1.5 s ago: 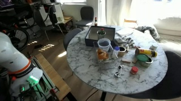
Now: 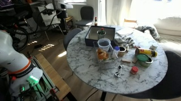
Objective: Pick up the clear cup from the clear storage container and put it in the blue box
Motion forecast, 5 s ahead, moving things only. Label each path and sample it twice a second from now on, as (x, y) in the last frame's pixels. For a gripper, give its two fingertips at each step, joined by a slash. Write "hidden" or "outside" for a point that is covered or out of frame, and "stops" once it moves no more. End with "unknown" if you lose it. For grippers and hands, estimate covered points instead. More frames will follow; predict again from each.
clear plastic cup: (104, 45) (104, 45) (104, 45) (104, 45) (104, 45) (104, 45) (104, 45) (104, 44) (105, 41) (104, 36) (100, 28)
gripper: (66, 35)/(66, 32) (82, 40)/(80, 36) (86, 39)/(84, 36) (88, 39)/(86, 35) (97, 38)/(94, 34) (99, 40)/(96, 35) (101, 42)/(98, 39) (101, 41)/(101, 41) (103, 39)/(103, 38) (102, 30)/(102, 30) (98, 21)/(97, 21)

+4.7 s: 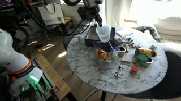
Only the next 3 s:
clear plastic cup: (104, 33) (98, 25) (93, 25) (92, 28) (93, 32) (93, 34) (91, 37)
gripper: (101, 27)/(101, 26) (96, 20)/(95, 19) (89, 19)/(89, 19) (89, 24)/(88, 24) (90, 28)/(90, 28) (91, 30)/(91, 30) (93, 33)/(91, 30)

